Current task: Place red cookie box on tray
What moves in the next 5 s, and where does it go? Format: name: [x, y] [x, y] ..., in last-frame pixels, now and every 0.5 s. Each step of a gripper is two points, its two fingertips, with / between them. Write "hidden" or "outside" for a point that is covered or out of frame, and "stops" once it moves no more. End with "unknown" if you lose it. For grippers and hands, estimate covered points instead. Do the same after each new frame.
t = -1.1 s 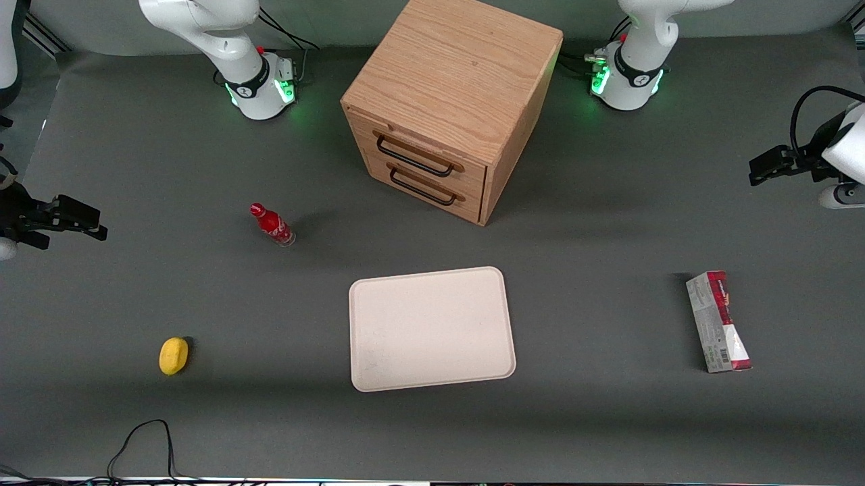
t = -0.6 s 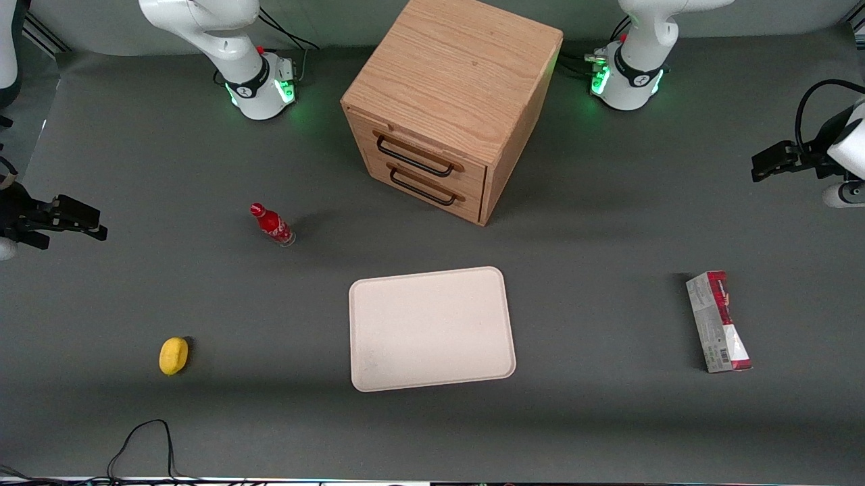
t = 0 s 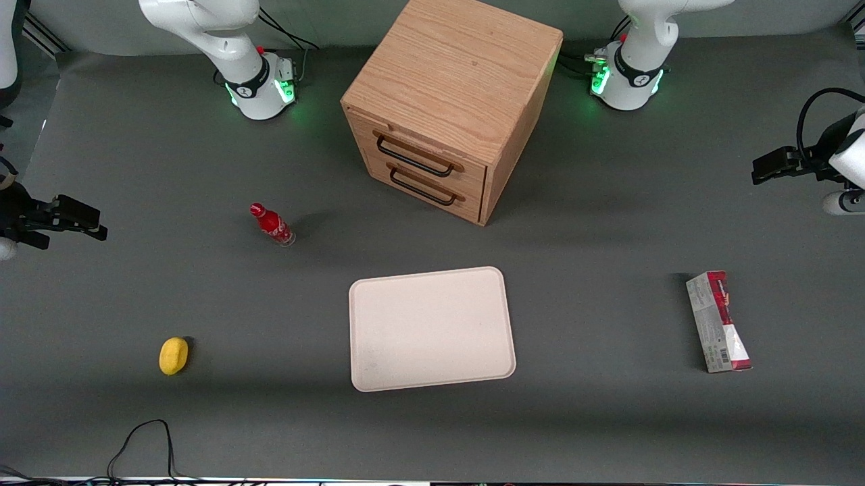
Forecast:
red cookie box: [718, 321] [718, 321] [718, 321] [718, 321] [718, 321] [718, 321] [718, 321] [727, 293] [739, 259] [713, 245] [561, 293]
gripper: [756, 179]/[814, 176] [761, 211]/[821, 209] [783, 284]/[843, 285] [765, 319]/[817, 319] [708, 320]/[750, 317] [697, 316]/[735, 312] [704, 315]/[725, 313] [717, 313]/[719, 313] [749, 255]/[752, 255] [710, 229]/[712, 229] [539, 284]/[541, 284]

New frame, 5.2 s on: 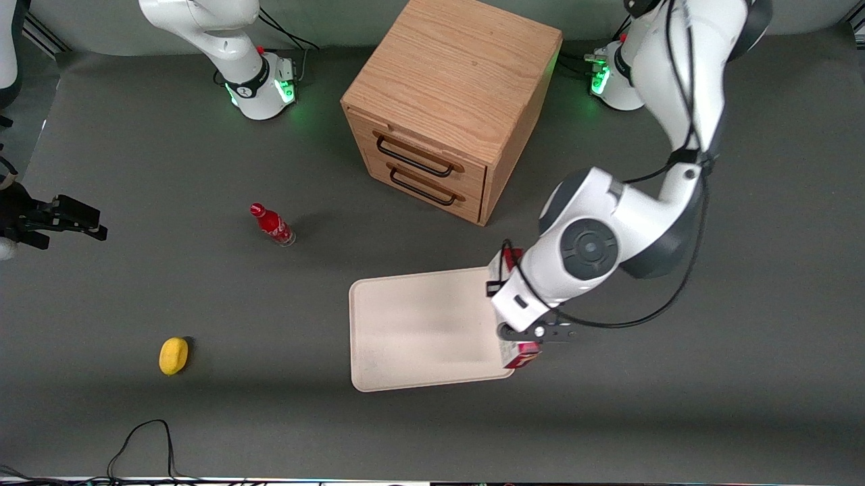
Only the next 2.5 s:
red cookie box: [515, 308] [496, 319] stops
gripper: [506, 298]/[508, 299] [490, 311]/[491, 311] [491, 311]/[493, 311] [489, 312]/[519, 310] [582, 295]/[630, 292] [686, 227]/[739, 227]

